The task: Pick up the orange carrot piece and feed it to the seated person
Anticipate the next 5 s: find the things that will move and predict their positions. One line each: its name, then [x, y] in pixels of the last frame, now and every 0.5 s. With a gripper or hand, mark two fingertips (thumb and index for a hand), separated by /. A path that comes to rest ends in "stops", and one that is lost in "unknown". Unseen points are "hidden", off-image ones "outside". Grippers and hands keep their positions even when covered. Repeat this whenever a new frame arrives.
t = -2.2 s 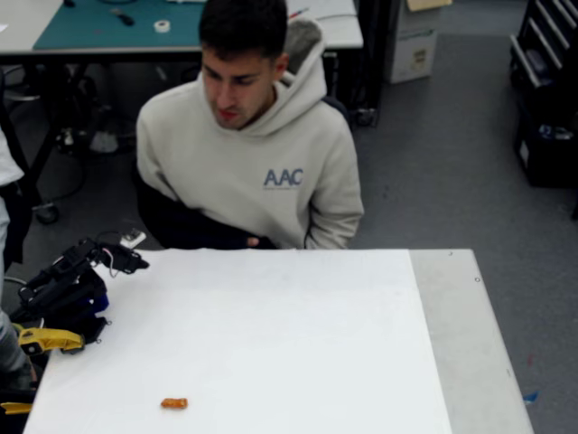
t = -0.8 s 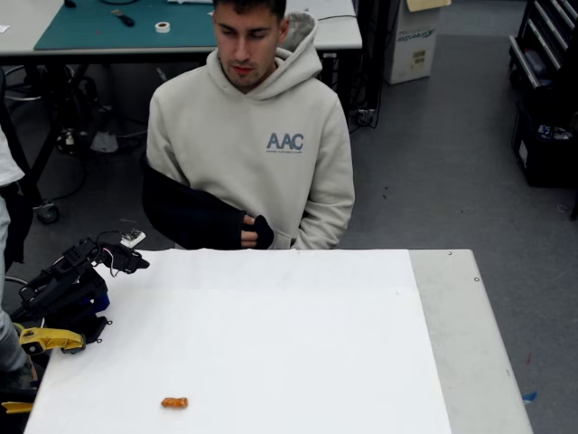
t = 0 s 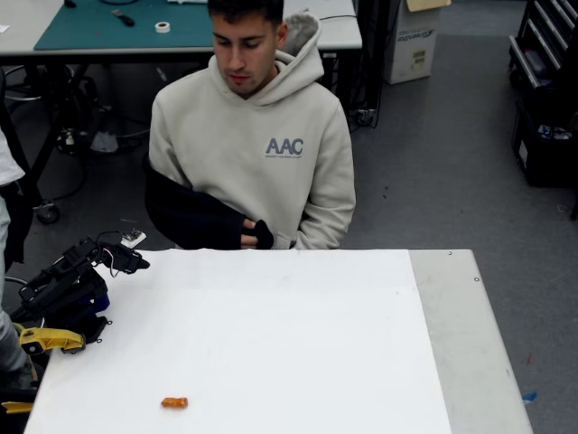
black robot gripper: [147, 267]/[149, 264] [147, 267]/[149, 264] [148, 267]/[150, 264] [148, 267]/[150, 264] [148, 267]/[150, 264] [148, 267]/[150, 264] [157, 261]/[159, 259] [169, 278]/[171, 275] [178, 302]/[180, 300] [172, 335]/[175, 333] [166, 368]/[169, 366]
hand on the left: [254, 225]/[257, 241] [254, 225]/[258, 240] [253, 229]/[258, 238] [256, 230]/[262, 241] [256, 234]/[259, 245] [254, 241]/[255, 249] [256, 242]/[258, 251] stops

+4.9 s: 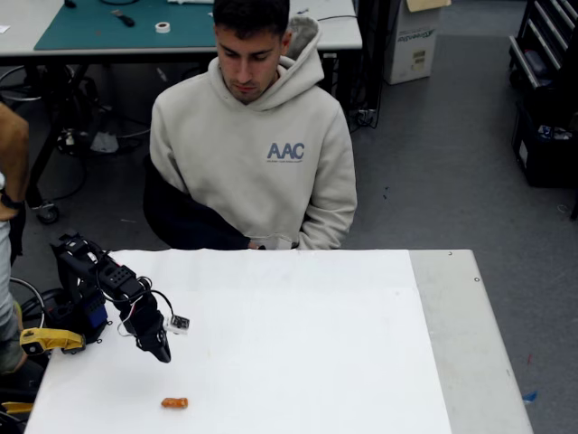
orange carrot piece: [174, 403] [174, 403] [174, 403] [174, 403] [174, 403] [174, 403] [175, 401] [175, 398] [179, 395] [214, 365] [250, 305]
black robot gripper: [167, 362]/[170, 360] [164, 385]/[168, 383] [167, 394]/[171, 392] [175, 402]/[178, 396] [175, 408]/[179, 395] [172, 408]/[176, 395] [169, 407]/[173, 395] [168, 404]/[172, 393] [171, 401]/[175, 391] [207, 371]/[210, 363] [245, 313]/[248, 307]

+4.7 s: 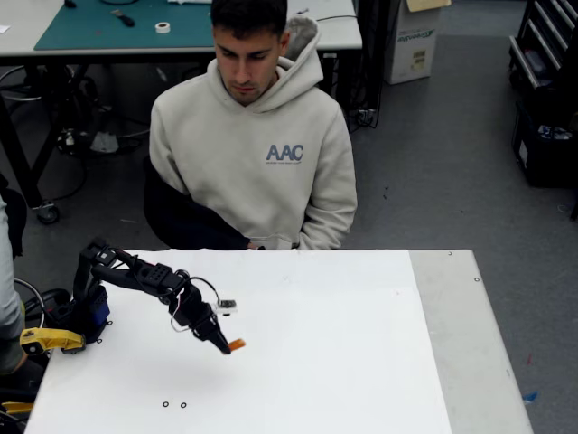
orange carrot piece: [233, 346] [261, 278] [256, 204] [252, 177] [245, 153] [242, 139] [239, 133] [236, 130] [233, 127] [233, 122] [235, 119]
black robot gripper: [227, 354]/[229, 346] [257, 286]/[260, 281] [256, 212]/[259, 208] [252, 185]/[255, 178] [247, 161]/[249, 153] [244, 146]/[245, 139] [242, 141]/[241, 133] [239, 138]/[237, 129] [236, 135]/[233, 126] [253, 148]/[248, 136] [255, 152]/[252, 146]

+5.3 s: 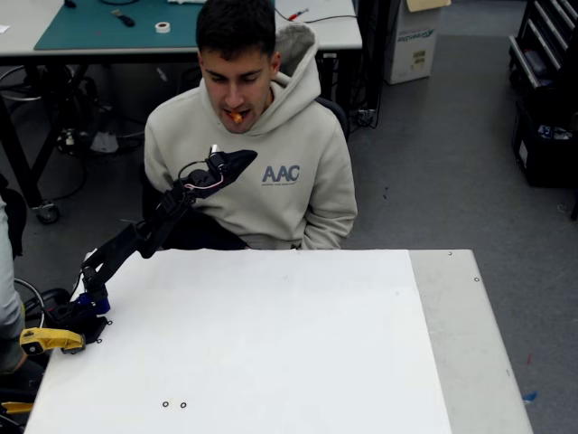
black robot gripper: [256, 155]/[255, 152] [239, 160]/[238, 157] [211, 169]/[209, 166] [182, 178]/[181, 175] [162, 202]/[162, 200] [152, 227]/[152, 224] [143, 242]/[144, 239] [142, 252]/[143, 250] stops

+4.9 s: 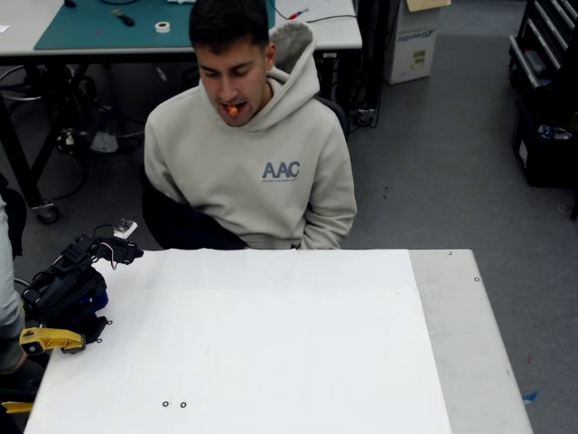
orange carrot piece: [232, 110] [228, 107] [234, 108] [230, 106] [233, 107] [233, 107] [222, 105] [208, 100] [209, 94] [220, 95] [232, 94]
hand on the right: outside outside outside outside outside outside [229, 172]/[223, 180] [179, 172]/[163, 177] [164, 186]/[142, 191] [219, 218]/[206, 228] [244, 224]/[218, 239]

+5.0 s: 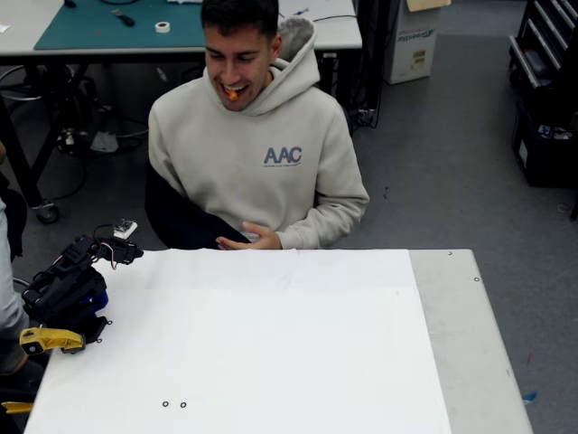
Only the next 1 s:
orange carrot piece: [232, 94] [222, 97] [217, 99]
hand on the right: [244, 224]/[218, 239] [163, 193]/[147, 199] [175, 220]/[163, 222]

